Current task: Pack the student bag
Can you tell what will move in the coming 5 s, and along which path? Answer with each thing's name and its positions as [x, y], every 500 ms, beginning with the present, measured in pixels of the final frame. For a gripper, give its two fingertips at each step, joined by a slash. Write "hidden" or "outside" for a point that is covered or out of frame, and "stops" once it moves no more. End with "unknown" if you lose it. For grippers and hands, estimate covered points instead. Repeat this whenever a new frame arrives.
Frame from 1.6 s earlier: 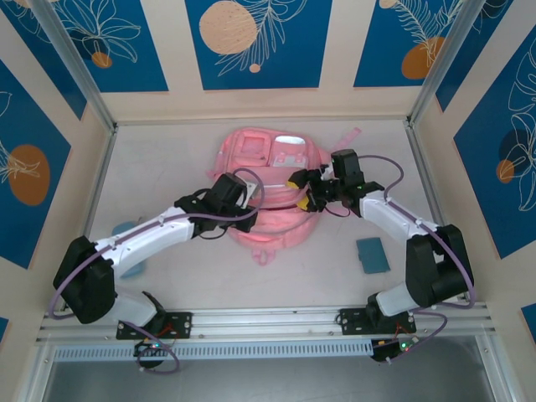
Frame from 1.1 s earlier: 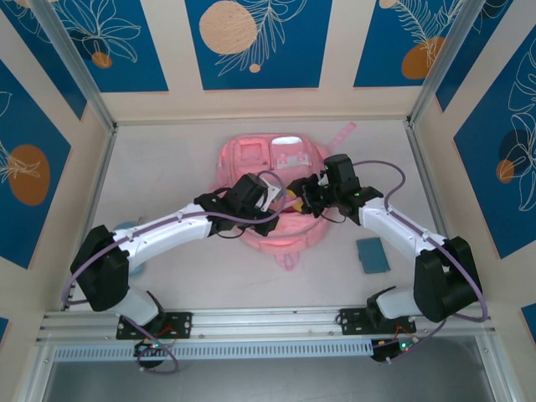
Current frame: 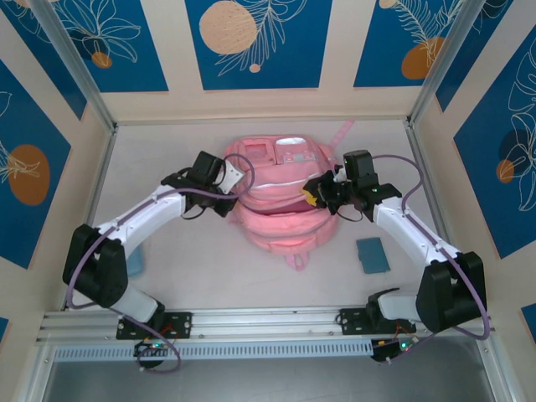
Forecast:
light blue pencil case: [128, 250] [128, 250] [128, 250] [128, 250] [129, 249] [131, 248] [164, 226] [211, 200] [249, 178] [255, 177] [285, 171]
robot's left gripper: [232, 202]/[232, 202] [223, 185]/[231, 189] [151, 195]/[182, 190] [108, 242]/[136, 224] [115, 254]/[143, 238] [124, 252]/[141, 243] [160, 227]/[172, 220] [218, 189]/[227, 182] [249, 183]/[259, 175] [250, 186]/[260, 178] [249, 189]/[264, 177]
robot's right gripper: [303, 190]/[305, 194] [300, 190]/[302, 193] [293, 187]/[295, 190] [291, 186]/[293, 190] [290, 186]/[292, 189] [290, 186]/[292, 189] [291, 186]/[301, 201] [285, 190]/[305, 199] [247, 207]/[267, 204] [253, 198]/[276, 197] [252, 198]/[264, 198]

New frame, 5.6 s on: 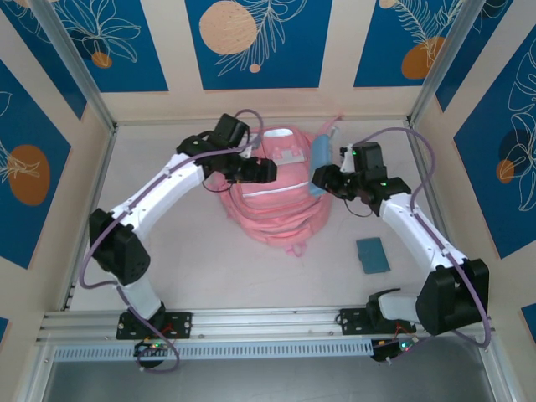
light blue pencil case: [320, 165] [343, 171] [346, 174] [338, 181] [311, 187] [288, 178] [288, 178] [286, 175] [285, 173] hidden hidden
robot's left gripper: [251, 179]/[273, 178] [273, 193]/[286, 208] [273, 197]/[279, 208] [276, 178]/[276, 178] [279, 158]/[279, 158] [278, 156]/[278, 156] [277, 156]/[277, 156] [278, 157]/[278, 157] [279, 158]/[279, 158] [268, 152]/[285, 157] [212, 185]/[234, 185]
robot's right gripper: [313, 178]/[322, 183] [336, 181]/[345, 189] [336, 183]/[345, 191] [339, 192]/[348, 200] [302, 202]/[310, 210] [272, 177]/[282, 189] [296, 184]/[305, 195] [291, 191]/[301, 202] [284, 177]/[288, 182] [318, 193]/[327, 204] [316, 189]/[335, 201]

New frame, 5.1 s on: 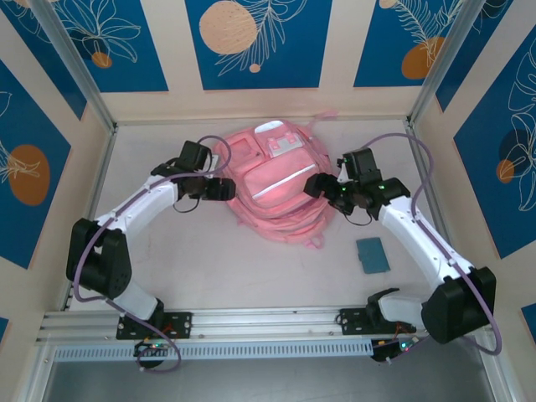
robot's left gripper: [211, 192]/[232, 192] [224, 198]/[234, 202] [228, 194]/[237, 199] [231, 201]/[237, 204] [234, 200]/[237, 202] [232, 207]/[232, 207] [227, 204]/[236, 207] [231, 201]/[237, 205] [232, 205]/[239, 209] [233, 205]/[233, 205] [231, 205]/[231, 205]
robot's right gripper: [308, 190]/[329, 200] [296, 190]/[318, 199] [294, 193]/[316, 202] [294, 194]/[316, 203] [292, 197]/[314, 207] [289, 216]/[309, 226] stops

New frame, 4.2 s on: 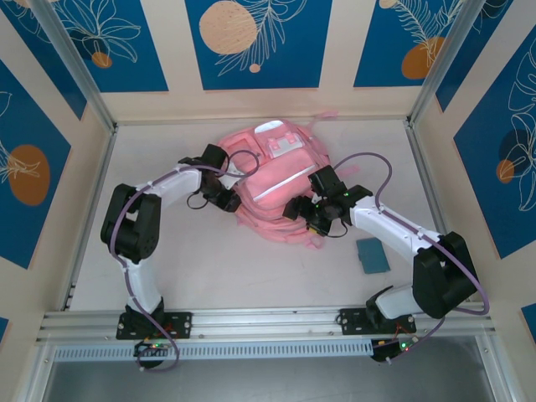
robot's left gripper: [230, 204]/[237, 208] [232, 203]/[232, 203] [230, 201]/[235, 203] [230, 199]/[240, 205] [231, 198]/[239, 204] [231, 199]/[237, 204] [236, 203]/[237, 204] [237, 205]/[237, 205] [251, 218]/[251, 218] [255, 210]/[263, 215] [221, 198]/[237, 192]
robot's right gripper: [288, 216]/[308, 227] [288, 216]/[307, 227] [287, 216]/[307, 226] [287, 216]/[307, 227] [287, 217]/[307, 227] [287, 216]/[308, 227] [287, 217]/[308, 227] [287, 217]/[307, 227] [289, 220]/[309, 231] [300, 214]/[321, 224] [282, 222]/[304, 228]

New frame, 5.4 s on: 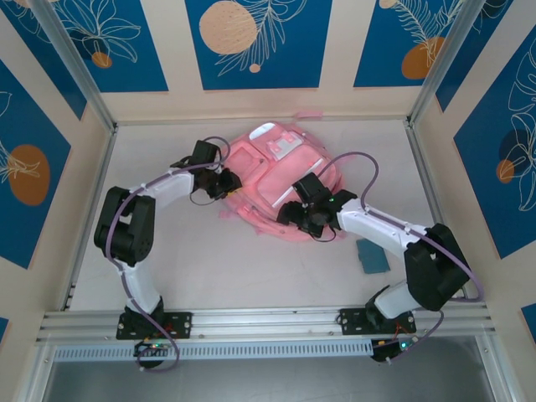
robot's left gripper: [236, 190]/[240, 188] [240, 187]/[240, 187] [239, 186]/[239, 186] [238, 188]/[238, 188] [239, 188]/[239, 188] [240, 195]/[240, 195] [243, 198]/[243, 198] [238, 191]/[238, 191] [241, 190]/[241, 190] stops
robot's right gripper: [284, 219]/[305, 227] [299, 211]/[321, 216] [257, 216]/[279, 217] [245, 214]/[258, 217] [254, 213]/[258, 214] [265, 222]/[267, 222] [273, 225]/[275, 226] [269, 229]/[284, 231] [252, 214]/[269, 217] [253, 206]/[274, 213] [268, 224]/[285, 229]

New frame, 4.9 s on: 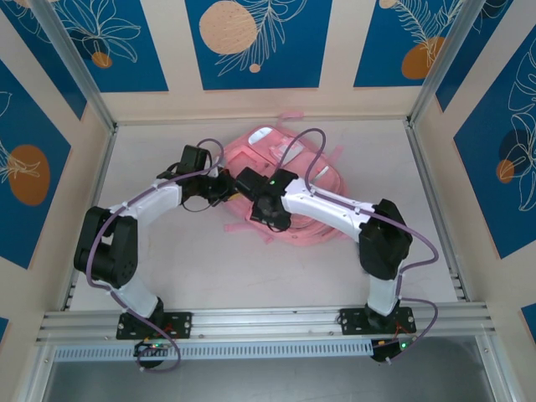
robot's left gripper: [243, 192]/[243, 192] [243, 194]/[243, 194] [243, 198]/[243, 198] [244, 198]/[244, 198] [244, 198]/[244, 198] [244, 198]/[244, 198] [244, 198]/[244, 198] [246, 199]/[246, 199] [251, 203]/[251, 203] stops
robot's right gripper: [263, 217]/[279, 222] [267, 214]/[280, 219] [257, 205]/[264, 208] [260, 220]/[270, 221] [250, 210]/[266, 208] [245, 212]/[262, 205] [248, 225]/[261, 218] [261, 227]/[272, 227] [269, 231]/[278, 232] [277, 229]/[279, 229] [276, 230]/[283, 230]

